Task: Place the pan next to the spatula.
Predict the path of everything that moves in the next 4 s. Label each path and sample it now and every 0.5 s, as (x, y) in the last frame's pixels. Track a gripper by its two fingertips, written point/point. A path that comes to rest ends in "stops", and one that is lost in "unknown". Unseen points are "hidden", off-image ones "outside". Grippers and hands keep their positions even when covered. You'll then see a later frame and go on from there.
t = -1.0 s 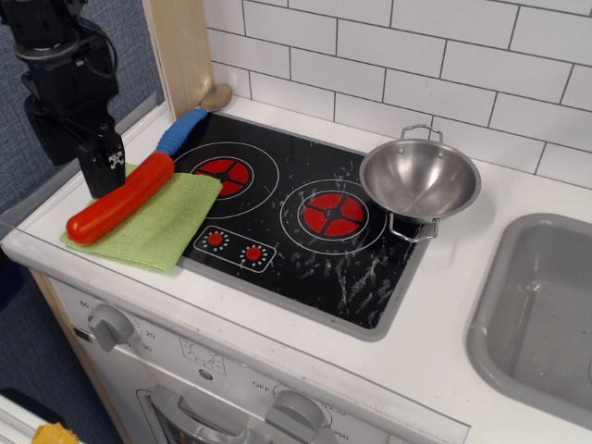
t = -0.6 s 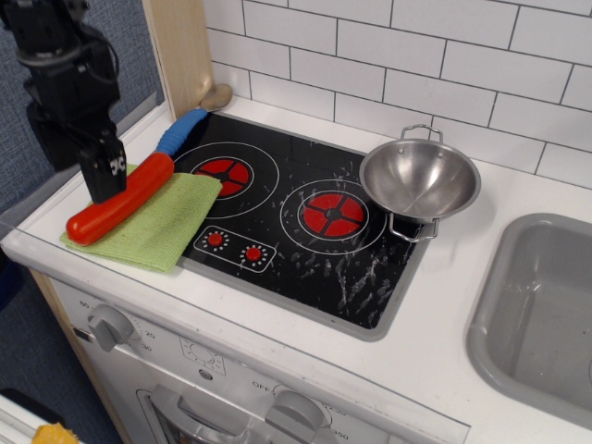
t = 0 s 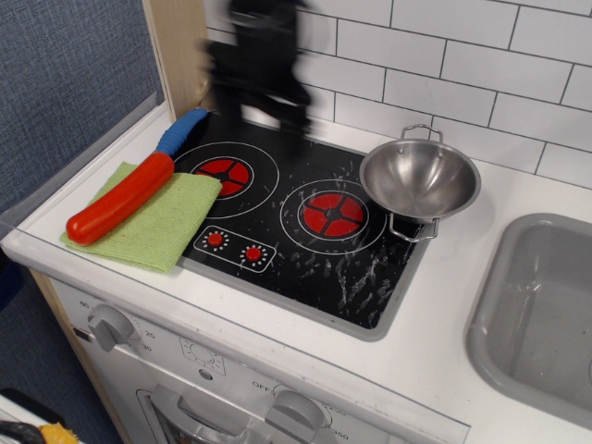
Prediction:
silver two-handled pan: (420, 180) (420, 181) (419, 181) (418, 192) (417, 203) (353, 163) (277, 138) (284, 146) (283, 147)
black robot gripper: (229, 128)/(289, 155) (313, 163)/(371, 188) (331, 188)/(391, 206) (345, 188)/(381, 199) (359, 188)/(370, 192) (300, 142)/(312, 147) (228, 117)/(238, 123) (231, 133)/(247, 140) (218, 106)/(268, 129)

